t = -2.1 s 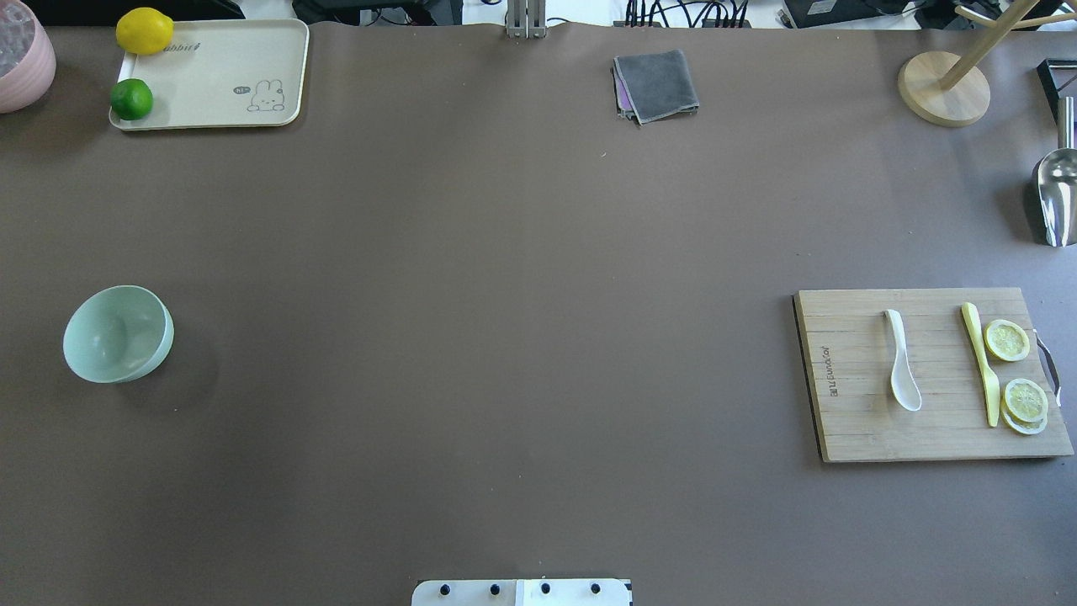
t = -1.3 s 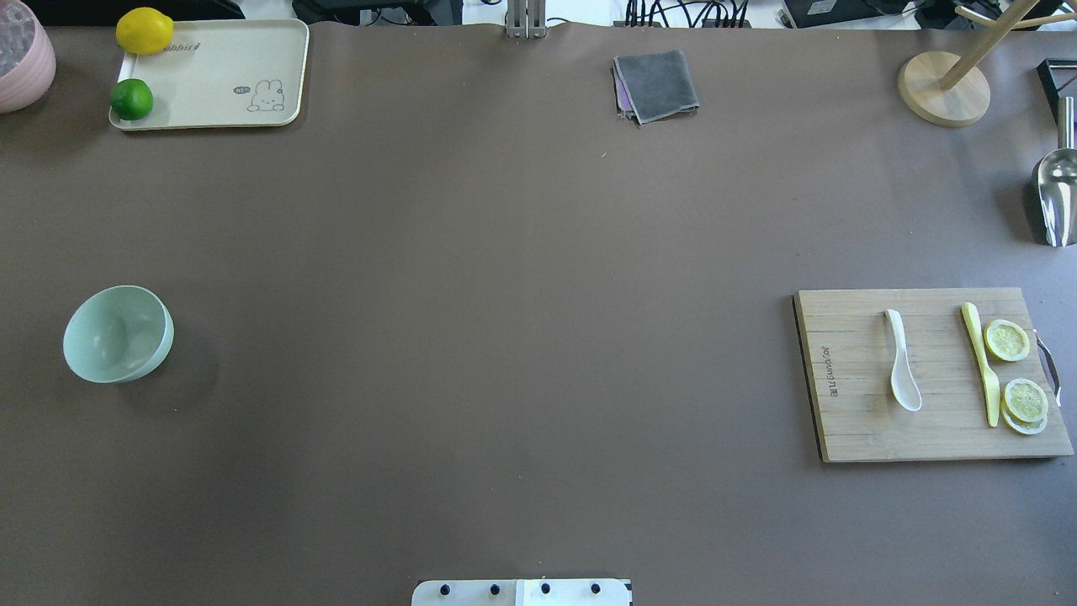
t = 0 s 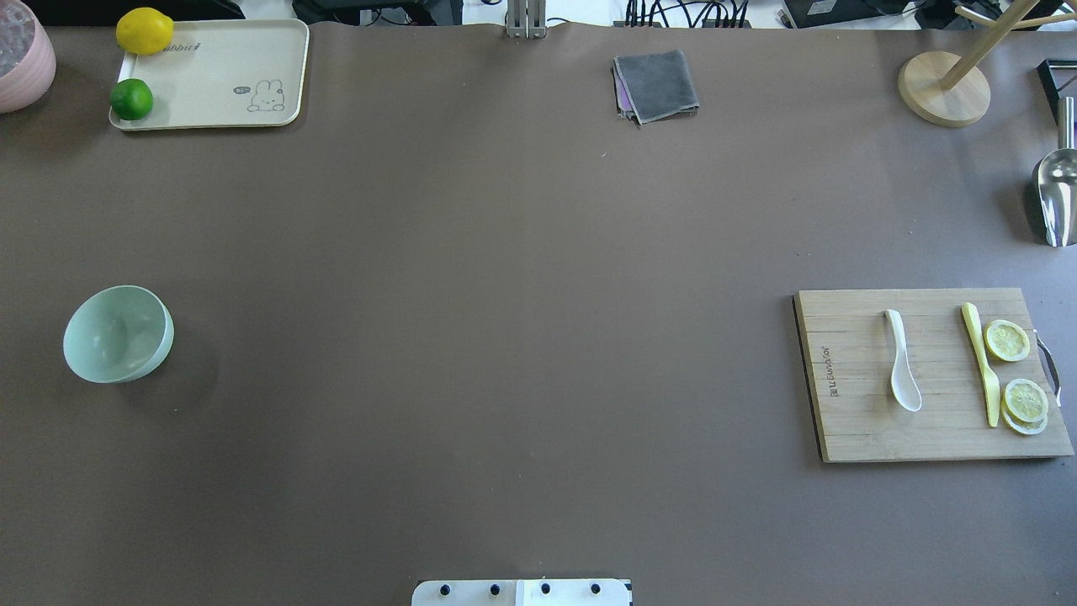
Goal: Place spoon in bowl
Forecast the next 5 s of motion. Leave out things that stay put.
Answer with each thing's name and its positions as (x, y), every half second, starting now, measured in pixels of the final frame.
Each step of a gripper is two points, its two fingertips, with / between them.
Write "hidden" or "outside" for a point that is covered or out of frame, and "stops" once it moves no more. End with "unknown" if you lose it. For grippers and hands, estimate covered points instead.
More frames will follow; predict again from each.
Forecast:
light green bowl: (118, 333) (118, 333) (118, 333) (120, 334) (125, 335) (144, 333) (206, 300) (315, 270) (434, 301) (520, 325) (518, 330)
robot's left gripper: outside outside outside (24, 299)/(71, 309) (84, 334)/(118, 341) (115, 335)/(120, 336) (177, 301)/(179, 301) (301, 269)/(304, 269) (459, 309)/(462, 308) (482, 332)/(486, 332) (457, 313)/(502, 309)
robot's right gripper: outside outside (1001, 259)/(1075, 258) (980, 263)/(1052, 262) stops

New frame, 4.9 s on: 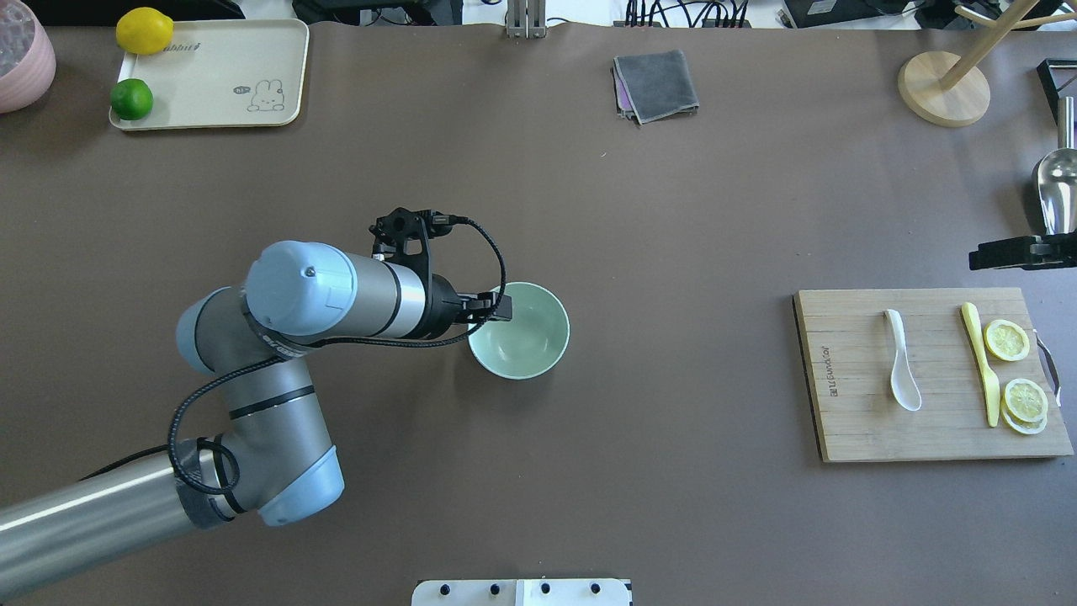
white ceramic spoon: (902, 362) (902, 362) (902, 362) (902, 362) (902, 362) (902, 362) (901, 362) (896, 360) (850, 341) (735, 322) (612, 318)
robot's left gripper: (465, 319)/(503, 316) (317, 258)/(374, 252) (36, 215)/(87, 226) outside outside stops
robot's right gripper: (975, 261)/(1046, 260) (974, 265)/(1045, 263) (965, 279)/(1035, 277) (924, 317)/(992, 315) (894, 345)/(955, 344) (884, 351)/(935, 353) (875, 344)/(910, 346) (884, 344)/(894, 345) (843, 324)/(854, 325) (735, 290)/(746, 293) (601, 301)/(611, 305)

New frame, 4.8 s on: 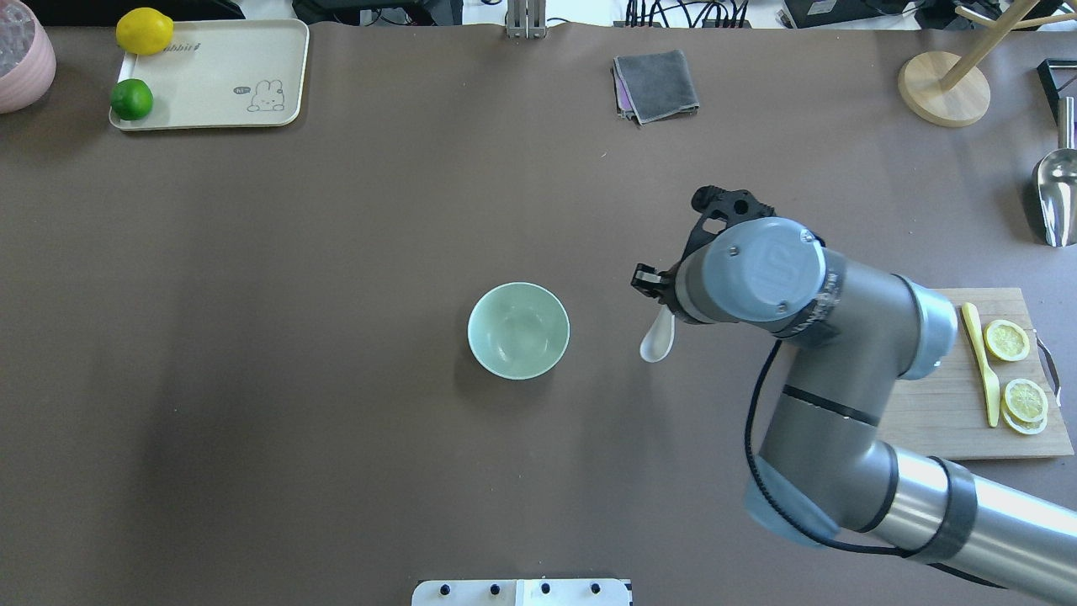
white ceramic spoon: (663, 320) (545, 315) (532, 315) stops
robot's right gripper: (663, 296)/(673, 300) (543, 299)/(552, 304) (528, 300)/(546, 310) (516, 271)/(578, 297) (640, 233)/(710, 243) (820, 216)/(893, 207) (1038, 249)/outside outside outside outside outside

